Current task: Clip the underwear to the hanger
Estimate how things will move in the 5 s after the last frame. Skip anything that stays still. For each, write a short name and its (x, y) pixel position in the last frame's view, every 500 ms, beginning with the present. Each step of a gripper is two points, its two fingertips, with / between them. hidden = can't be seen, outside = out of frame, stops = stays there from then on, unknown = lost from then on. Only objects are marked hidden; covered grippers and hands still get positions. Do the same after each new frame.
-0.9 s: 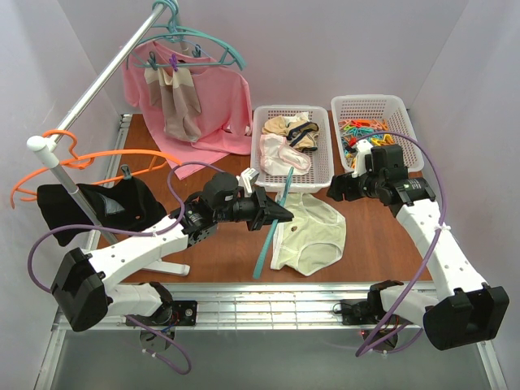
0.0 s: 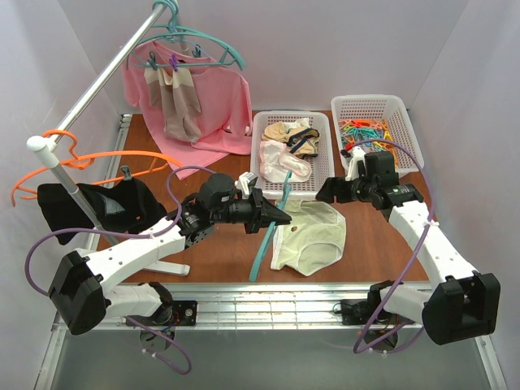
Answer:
teal plastic hanger: (271, 223) (271, 223) (271, 222) (270, 221) (267, 226) (267, 235) (271, 244) (277, 247) (284, 249) stops
left gripper: (292, 218)/(290, 223) (291, 216)/(289, 221) (291, 214)/(289, 219) (291, 214)/(289, 219) (287, 220)/(285, 225) (283, 230)/(277, 238) (280, 242)/(267, 253) (286, 236)/(268, 245) (295, 224)/(272, 231) (301, 220)/(277, 223) (304, 224)/(283, 225)
right gripper: (316, 197)/(324, 202) (306, 197)/(314, 202) (307, 196)/(314, 200) (305, 196)/(313, 200) (305, 195)/(312, 199) (306, 189)/(313, 194) (308, 181)/(316, 186) (310, 180)/(317, 184) (311, 180)/(318, 184) stops

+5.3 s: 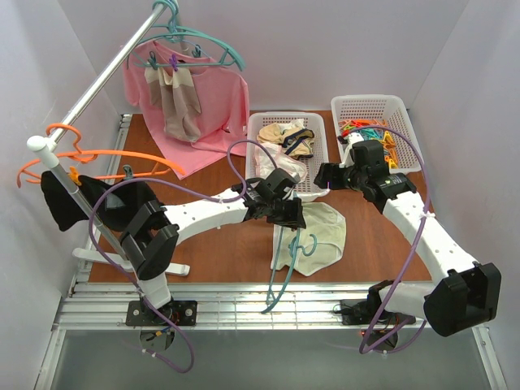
teal plastic hanger: (288, 250) (279, 250) (270, 251) (266, 256) (266, 259) (263, 269) (262, 271) (264, 269) (265, 270) (269, 270) (278, 269)
white basket of underwear: (287, 154) (287, 155) (286, 157) (285, 163) (284, 165) (272, 173) stops
pale yellow underwear: (309, 235) (309, 235) (309, 236) (309, 238) (309, 240) (311, 244) stops
left gripper: (305, 227)/(286, 227) (298, 229)/(281, 227) (289, 225)/(278, 226) (284, 226)/(277, 230) (284, 227)/(278, 231) (282, 233)/(277, 237) (280, 233)/(276, 237) (277, 230)/(275, 234) (274, 228)/(273, 233) (272, 226)/(271, 232) (277, 225)/(276, 230)
right gripper: (314, 183)/(321, 188) (314, 183)/(321, 188) (314, 183)/(320, 188) (309, 183)/(316, 188) (304, 189)/(309, 193) (305, 188)/(308, 195) (304, 186)/(307, 194) (304, 184)/(306, 192) stops

